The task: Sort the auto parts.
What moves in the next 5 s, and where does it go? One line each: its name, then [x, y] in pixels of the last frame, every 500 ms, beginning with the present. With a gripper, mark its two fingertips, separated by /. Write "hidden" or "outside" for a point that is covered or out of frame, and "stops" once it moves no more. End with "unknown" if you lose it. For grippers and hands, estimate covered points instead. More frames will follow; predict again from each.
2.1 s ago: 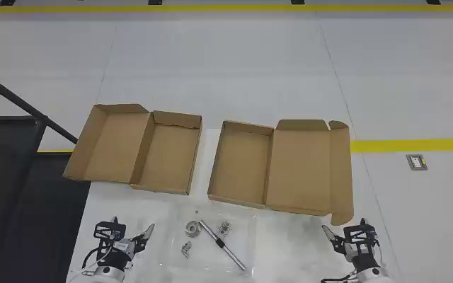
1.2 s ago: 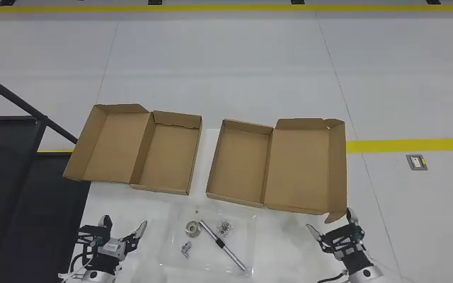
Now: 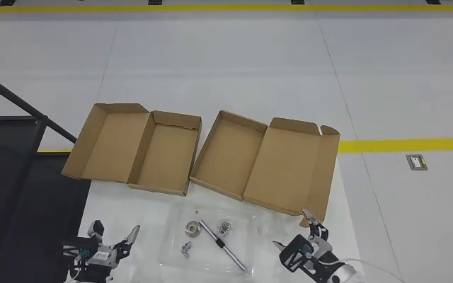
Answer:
round silver machined part: [224, 228] [224, 228] [224, 228] [224, 228] [224, 228] [220, 213] [212, 188] [211, 185] hidden hidden hidden
robot's right gripper: [272, 245]/[306, 207] [226, 275]/[228, 226] [215, 267]/[224, 218] [212, 254]/[230, 214] [214, 248]/[233, 212] [217, 234]/[225, 219] [202, 205]/[212, 186] [202, 200]/[213, 182] [202, 156]/[216, 148] [216, 165]/[231, 158] [203, 162]/[237, 147]

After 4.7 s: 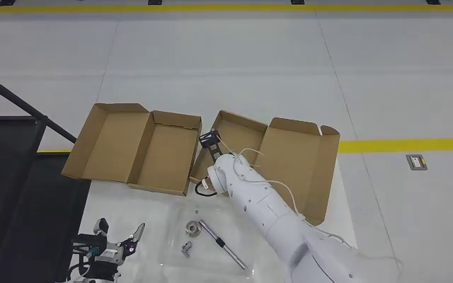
metal rod with black band: [222, 245] [222, 245] [222, 245] [222, 245] hidden hidden hidden hidden [219, 176] [222, 166] [230, 158]
robot's right gripper: [210, 165]/[236, 154] [198, 158]/[231, 142] [176, 171]/[206, 143] [199, 249]/[220, 203] [200, 260]/[223, 220] [211, 250]/[224, 231] [216, 248]/[224, 236] [215, 231]/[216, 229] [217, 176]/[219, 175] [219, 173]/[221, 172] [230, 151]/[232, 151]

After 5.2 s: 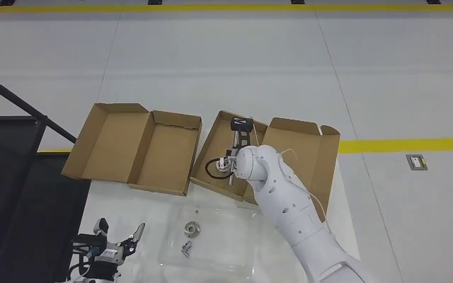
metal rod with black band: [234, 157] [238, 164] [241, 169] stops
robot's left gripper: [98, 220]/[145, 225] [98, 220]/[145, 225] [98, 220]/[145, 225] [98, 220]/[145, 225] [98, 220]/[145, 225] [98, 220]/[145, 225] [129, 198]/[169, 224] [162, 195]/[188, 233] [170, 200]/[187, 245] [184, 199]/[190, 246] [186, 199]/[190, 245]
robot's right gripper: [232, 151]/[234, 151] [237, 158]/[239, 158] [236, 165]/[246, 166] [232, 154]/[241, 155] [212, 153]/[224, 150] [200, 167]/[233, 152] [210, 184]/[238, 145] [238, 197]/[263, 150] [238, 197]/[263, 150] [250, 194]/[279, 147] [264, 189]/[298, 143]

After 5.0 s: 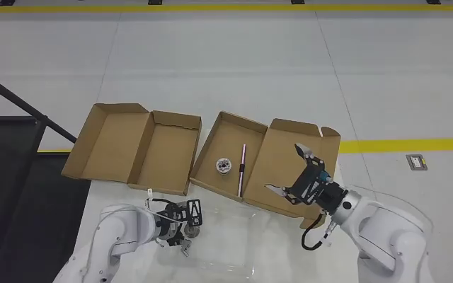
metal flange ring: [192, 229] [192, 229] [192, 229] [192, 229] [192, 229] [193, 228] [195, 226] [188, 213] [165, 187] [149, 165] [149, 146]
robot's left gripper: [186, 199]/[190, 245] [193, 205]/[195, 250] [192, 214]/[193, 241] [193, 219]/[194, 240] [193, 219]/[195, 239] [192, 220]/[195, 239] [195, 227]/[196, 232] [188, 208]/[189, 214] [159, 178]/[161, 183] [151, 169]/[154, 173] [143, 138]/[147, 140]

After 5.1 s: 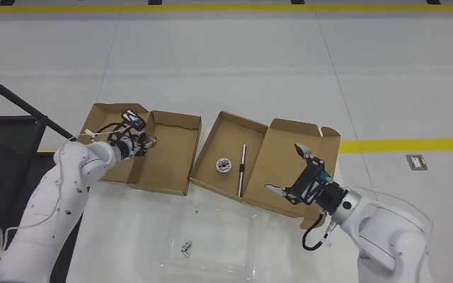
metal flange ring: [149, 142] [160, 148] [170, 154] [172, 159] stops
robot's left gripper: [147, 137]/[151, 140] [163, 143]/[166, 146] [170, 152]/[173, 155] [170, 156]/[172, 158] [163, 151]/[178, 164] [170, 143]/[183, 160] [179, 164]/[188, 193] [179, 165]/[189, 206] [204, 205]/[201, 258] [193, 216]/[198, 266] [184, 219]/[200, 260]

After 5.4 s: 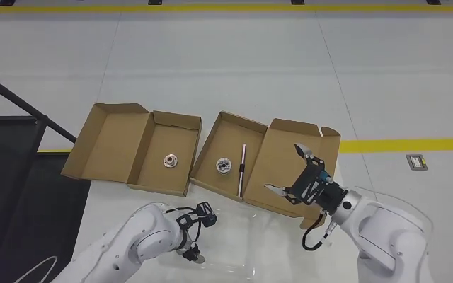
small metal elbow fitting: hidden hidden hidden hidden hidden [193, 242] [179, 229] [156, 208] [138, 189] [143, 178] [147, 169]
robot's left gripper: [186, 225]/[205, 263] [180, 228]/[204, 263] [176, 231]/[199, 260] [180, 236]/[193, 252] [182, 237]/[192, 249] [191, 240]/[192, 242] [174, 214]/[175, 215] [147, 197]/[149, 198] [131, 183]/[133, 183] [137, 165]/[139, 165] [147, 165]/[149, 165]

